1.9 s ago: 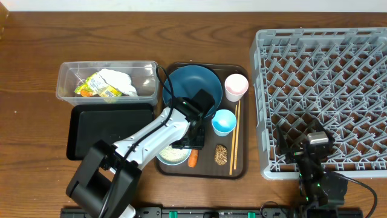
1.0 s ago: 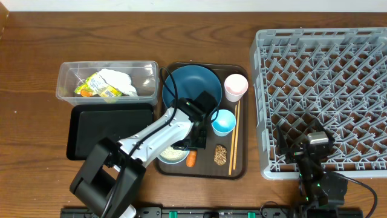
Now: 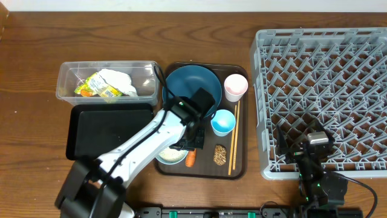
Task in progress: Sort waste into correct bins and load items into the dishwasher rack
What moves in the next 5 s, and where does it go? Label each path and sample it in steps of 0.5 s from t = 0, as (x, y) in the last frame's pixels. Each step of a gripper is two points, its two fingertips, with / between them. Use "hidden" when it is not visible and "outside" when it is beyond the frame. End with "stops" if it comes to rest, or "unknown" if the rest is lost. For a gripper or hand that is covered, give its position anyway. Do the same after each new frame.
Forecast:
light blue bowl: (171, 148) (173, 147) (173, 147) (173, 147) (173, 147) (172, 146) (171, 145) (169, 143) (167, 142) (165, 140) (143, 134)
white rice: (171, 150) (173, 149) (173, 149) (173, 149) (173, 149) (172, 148) (171, 146) (169, 145) (167, 143) (165, 142) (143, 136)
robot's left gripper: (188, 145)/(188, 145) (185, 138)/(194, 139) (183, 142)/(195, 143) (183, 142)/(196, 144) (184, 141)/(197, 143) (183, 139)/(192, 140) (182, 142)/(191, 142) (186, 143)/(187, 143) (185, 143)/(185, 143) (183, 141)/(183, 141) (150, 121)/(151, 120)

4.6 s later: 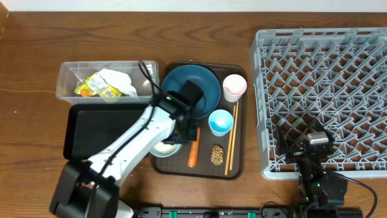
light blue bowl: (164, 140) (137, 132) (110, 125) (95, 121) (98, 123) (95, 124) (94, 125) (101, 125) (109, 123) (119, 125) (119, 125)
white rice: (165, 142) (138, 134) (110, 127) (95, 124) (97, 127) (94, 130) (92, 133) (96, 138) (102, 135) (113, 133) (113, 133)
robot's left gripper: (181, 138)/(181, 138) (141, 119)/(142, 119) (115, 106)/(116, 106) (101, 106)/(102, 106) (106, 110)/(106, 110) (104, 118)/(104, 118) (91, 119)/(91, 118) (97, 116)/(97, 116) (97, 112)/(97, 112) (97, 113)/(97, 113) (105, 110)/(110, 105)

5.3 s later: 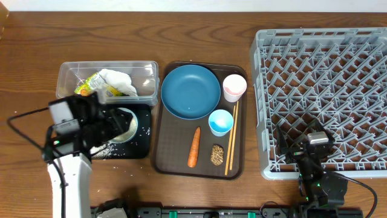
light blue bowl: (119, 125) (119, 125) (119, 125) (119, 125) (119, 125) (119, 126) (116, 127) (114, 129) (115, 133) stops
robot's left gripper: (121, 121)/(130, 116) (128, 116)/(128, 116) (129, 121)/(135, 120) (126, 124)/(143, 121) (126, 124)/(140, 122) (127, 127)/(140, 125) (129, 132)/(139, 131) (130, 133)/(139, 132) (133, 133)/(134, 133) (127, 124)/(127, 124) (126, 130)/(136, 128)

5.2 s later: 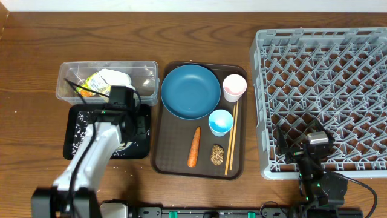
light blue bowl: (116, 134) (117, 135) (117, 135) (113, 133) (102, 125) (95, 123) (95, 124) (95, 123) (94, 120) (99, 114) (100, 113)
white rice: (111, 138) (111, 139) (110, 140) (106, 141) (98, 142) (95, 144) (95, 144) (95, 144) (96, 143) stops
robot's left gripper: (129, 134)/(139, 132) (135, 137)/(136, 137) (136, 130)/(137, 130) (128, 126)/(128, 126) (104, 116)/(105, 116) (95, 119)/(95, 119) (94, 120)/(94, 119) (93, 119)/(93, 119) (94, 115)/(94, 115) (97, 110)/(97, 110) (97, 108)/(97, 108)

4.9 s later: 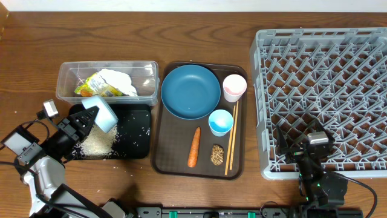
light blue bowl: (100, 113) (101, 113) (96, 113) (94, 110) (108, 99) (106, 90) (98, 72) (123, 74) (140, 107) (154, 126) (167, 134)
robot's left gripper: (97, 108)/(97, 108) (98, 107)/(98, 107) (91, 106)/(91, 105) (88, 103)/(88, 103) (105, 91)/(105, 91) (106, 82)/(106, 82) (94, 62)/(94, 62) (133, 66)/(134, 66) (158, 105)/(159, 105) (169, 127)/(170, 127) (178, 136)/(179, 136)

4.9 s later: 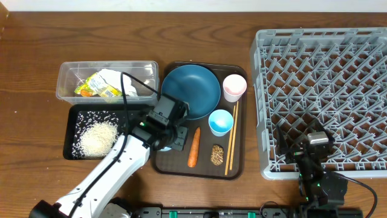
robot's left gripper: (177, 135)/(178, 135) (182, 136)/(182, 136) (177, 135)/(187, 138) (179, 139)/(192, 144) (195, 154)/(207, 161) (209, 150)/(219, 159) (212, 149)/(220, 163) (214, 142)/(223, 157) (213, 144)/(222, 158) (214, 146)/(222, 160) (209, 148)/(218, 162)

